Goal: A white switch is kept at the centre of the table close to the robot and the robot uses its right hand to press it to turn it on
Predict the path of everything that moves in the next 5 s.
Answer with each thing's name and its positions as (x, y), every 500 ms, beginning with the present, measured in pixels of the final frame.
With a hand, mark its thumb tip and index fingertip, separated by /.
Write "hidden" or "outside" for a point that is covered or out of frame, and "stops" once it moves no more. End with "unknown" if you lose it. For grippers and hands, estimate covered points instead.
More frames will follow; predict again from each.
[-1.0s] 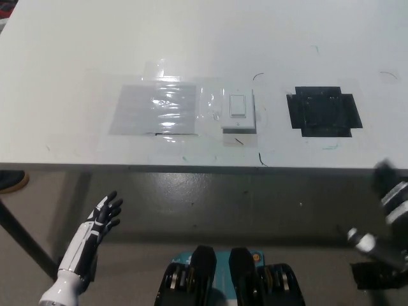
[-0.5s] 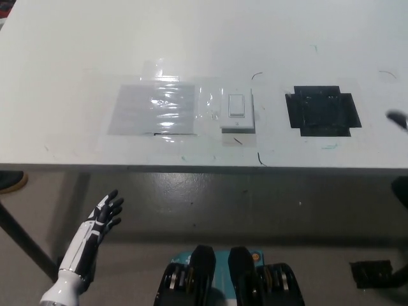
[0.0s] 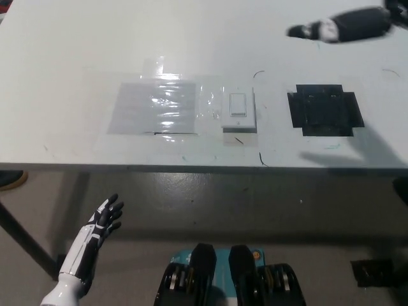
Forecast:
left hand: (107, 209)/(117, 195) (114, 212)/(124, 198) (116, 211)/(126, 197) (117, 211)/(126, 197) (117, 211)/(126, 197) (116, 209)/(126, 195) (116, 208)/(126, 195) (116, 207)/(126, 194) (116, 204)/(125, 192) stops
right hand: (288, 32)/(303, 0) (229, 41)/(207, 0) (214, 78)/(190, 16) (224, 108)/(201, 50) (239, 129)/(218, 76) (247, 141)/(225, 91) (248, 148)/(225, 100) (245, 151)/(221, 103) (246, 152)/(222, 105) stops

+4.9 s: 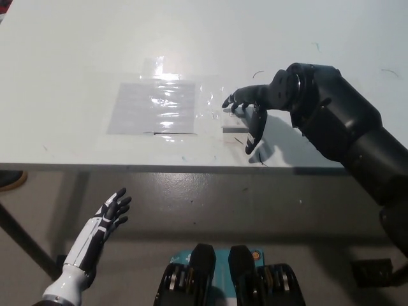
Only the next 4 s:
left hand: (115, 202)/(125, 189) (114, 201)/(124, 188) (113, 209)/(123, 196) (113, 212)/(123, 198) (113, 211)/(123, 198) (114, 208)/(124, 197) (114, 204)/(124, 193) (110, 206)/(122, 195) (108, 210)/(122, 199)
right hand: (248, 153)/(222, 107) (245, 154)/(221, 108) (242, 152)/(219, 106) (255, 45)/(240, 21) (359, 9)/(375, 0) outside (340, 257)/(381, 184) (318, 269)/(356, 204) (296, 281)/(332, 224)

